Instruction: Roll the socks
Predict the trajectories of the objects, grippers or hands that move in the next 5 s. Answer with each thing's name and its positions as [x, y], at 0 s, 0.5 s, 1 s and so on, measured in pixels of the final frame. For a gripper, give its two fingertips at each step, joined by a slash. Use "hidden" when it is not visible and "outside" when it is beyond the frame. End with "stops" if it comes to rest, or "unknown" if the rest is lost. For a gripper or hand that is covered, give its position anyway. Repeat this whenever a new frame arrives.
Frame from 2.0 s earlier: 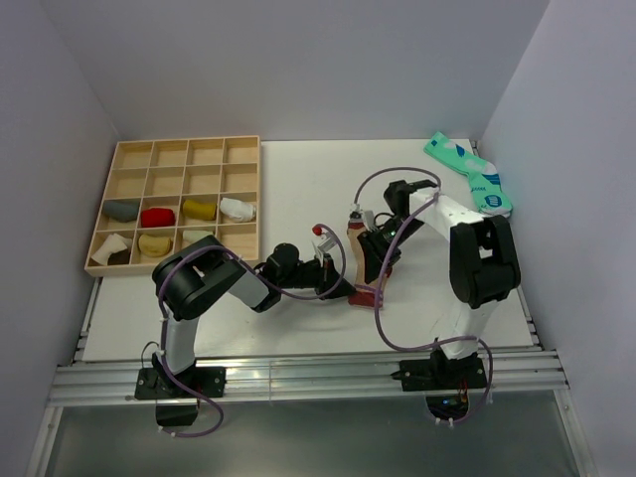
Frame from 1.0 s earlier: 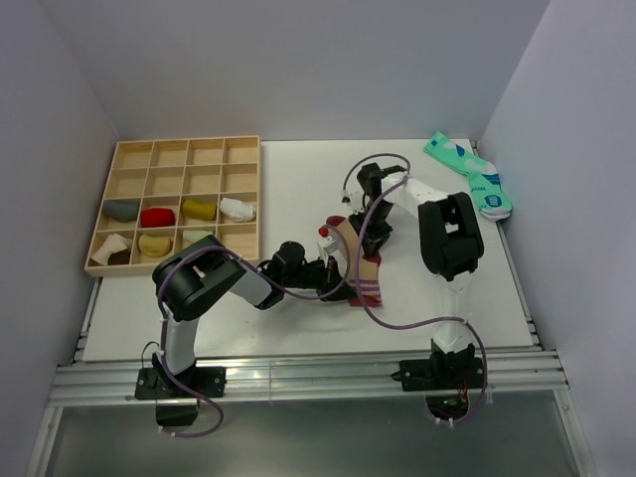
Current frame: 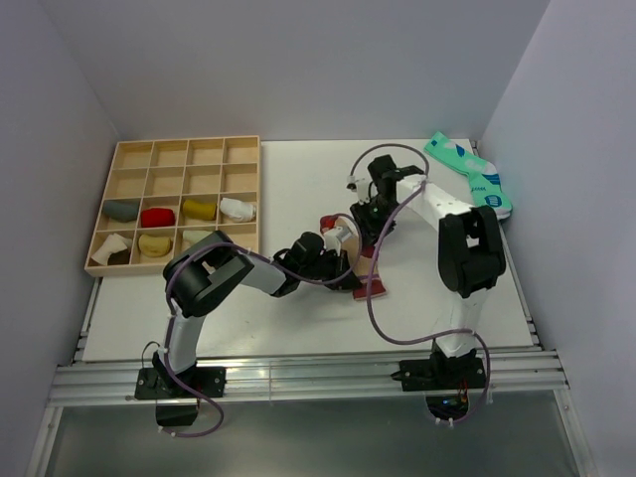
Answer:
robot's left gripper: [360, 285]/[360, 285] [361, 284]/[361, 284] [357, 284]/[357, 284] [357, 286]/[357, 286] [357, 287]/[357, 287] [357, 287]/[357, 287] [353, 286]/[353, 286] [348, 285]/[350, 285] [351, 272]/[357, 275] [356, 275]/[363, 279] [358, 282]/[364, 287]
robot's right gripper: [363, 247]/[371, 244] [395, 259]/[401, 253] [391, 285]/[393, 274] [379, 299]/[378, 284] [373, 300]/[371, 285] [372, 296]/[371, 287] [372, 294]/[372, 290] [373, 291]/[373, 289] stops

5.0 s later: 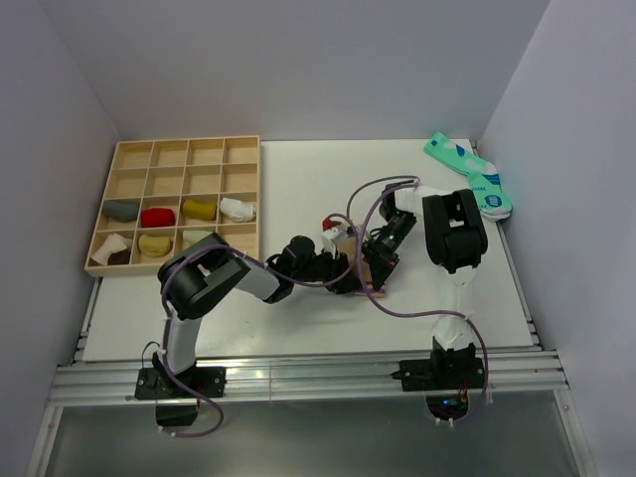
tan sock with red toe and purple stripes: [357, 260] [358, 260] [359, 260] [362, 264] [363, 266] [364, 267] [364, 267] [364, 267] [361, 269] [360, 271] [364, 274]
robot's left gripper: [358, 281]/[364, 286] [361, 287]/[361, 287] [367, 287]/[367, 287] [364, 290]/[364, 290] [363, 296]/[363, 296] [363, 297]/[363, 297] [363, 298]/[363, 298] [363, 298]/[363, 298] [360, 298]/[362, 296] [339, 287]/[344, 286] [353, 280]/[360, 282]
robot's right gripper: [375, 289]/[376, 288] [375, 290]/[376, 289] [379, 272]/[384, 264] [386, 281]/[389, 269] [385, 300]/[384, 284] [380, 317]/[377, 301] [379, 310]/[376, 292] [377, 308]/[375, 291] [375, 303]/[374, 296] [380, 304]/[379, 299] [380, 304]/[380, 302]

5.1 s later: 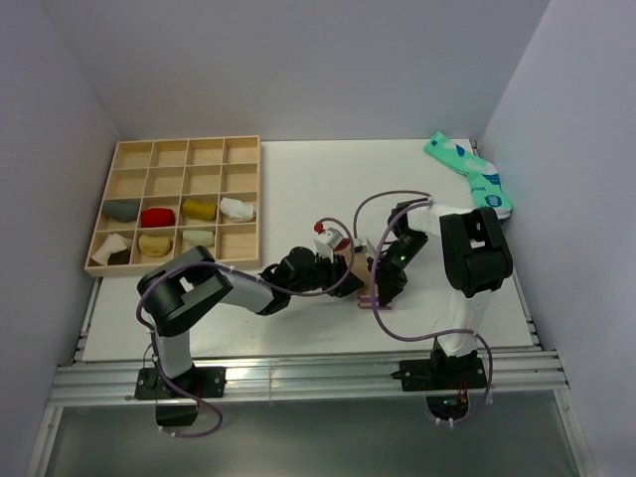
tan sock with red toe and purple stripes: [365, 274] [365, 275] [366, 276] [366, 276] [366, 274] [364, 276] [363, 280] [362, 282] [362, 284] stops
robot's left gripper: [357, 280]/[363, 283] [363, 292]/[368, 297] [365, 293]/[370, 299] [371, 296]/[371, 296] [370, 295]/[370, 295] [364, 297]/[364, 297] [363, 304]/[363, 304] [363, 305]/[363, 305] [349, 299]/[355, 297] [330, 300]/[335, 300] [358, 284]/[364, 291]
robot's right gripper: [380, 305]/[380, 302] [380, 305]/[380, 302] [379, 304]/[380, 302] [380, 304]/[380, 302] [382, 298]/[385, 287] [388, 293]/[391, 276] [383, 317]/[381, 297] [377, 314]/[376, 306] [374, 310]/[373, 304] [377, 312]/[376, 309] [376, 314]/[376, 311]

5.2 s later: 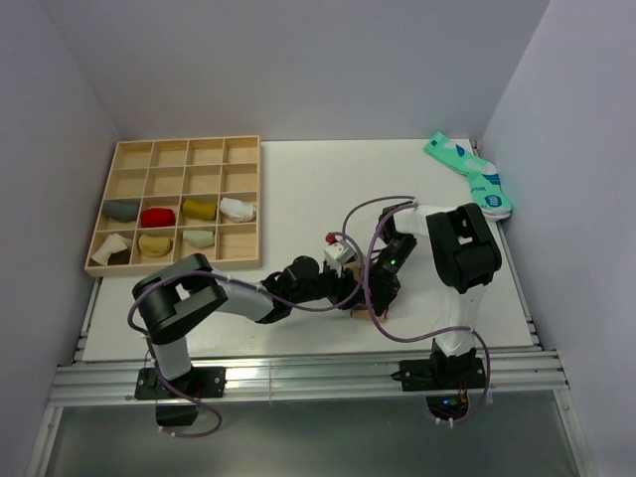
robot's left gripper: [362, 287]/[369, 294] [363, 302]/[369, 309] [364, 304]/[369, 311] [368, 307]/[368, 307] [363, 305]/[363, 305] [364, 306]/[365, 305] [364, 306]/[364, 306] [362, 308]/[362, 308] [355, 310]/[357, 308] [339, 302]/[343, 301] [348, 288]/[351, 287]
robot's right gripper: [376, 314]/[376, 312] [376, 314]/[376, 312] [376, 315]/[376, 312] [376, 314]/[378, 308] [382, 297]/[386, 285] [386, 306]/[387, 286] [380, 325]/[375, 303] [376, 322]/[371, 303] [373, 316]/[371, 308] [376, 316]/[374, 308] [378, 318]/[376, 310]

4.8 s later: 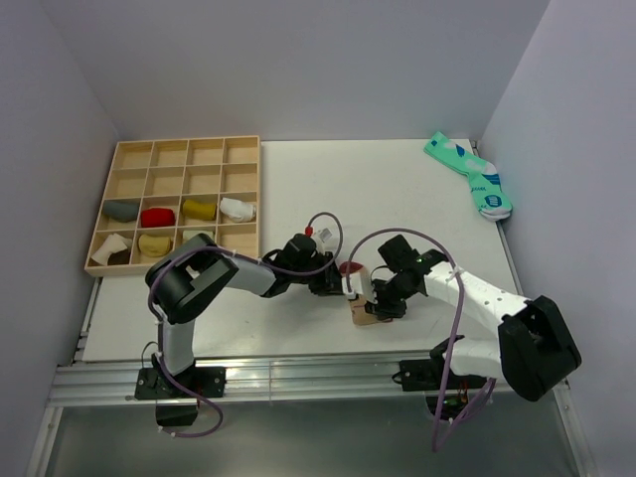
robot's left gripper: [346, 291]/[349, 290] [350, 286]/[353, 285] [344, 291]/[348, 290] [330, 305]/[335, 305] [338, 307]/[344, 311] [340, 293]/[349, 302] [345, 297]/[354, 307] [348, 300]/[356, 309] [356, 305]/[357, 307] [356, 310]/[356, 311] [354, 311]/[355, 312]
robot's right gripper: [378, 318]/[377, 311] [372, 317]/[372, 311] [369, 316]/[370, 312] [367, 316]/[369, 312] [367, 315]/[368, 312] [366, 315]/[368, 312] [366, 315]/[368, 312] [366, 315]/[368, 312] [367, 315]/[370, 312] [363, 301]/[368, 292] [373, 285]/[379, 270]

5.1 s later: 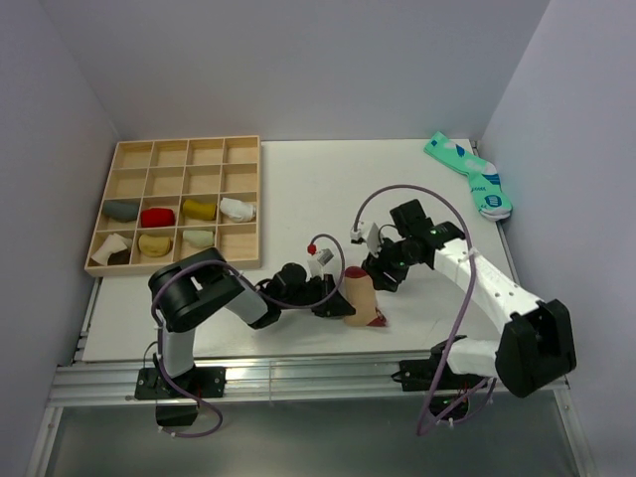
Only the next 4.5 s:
robot's left gripper: [353, 311]/[354, 311] [353, 310]/[354, 310] [354, 310]/[355, 309] [353, 309]/[354, 309] [350, 308]/[352, 307] [335, 303]/[340, 301] [338, 300]/[346, 303] [348, 291]/[357, 297] [353, 294]/[360, 301] [357, 301]/[360, 304]
robot's right gripper: [375, 287]/[381, 271] [378, 310]/[379, 289] [377, 328]/[372, 304] [368, 328]/[364, 304] [365, 318]/[364, 309] [368, 316]/[367, 308] [365, 310]/[364, 306] stops

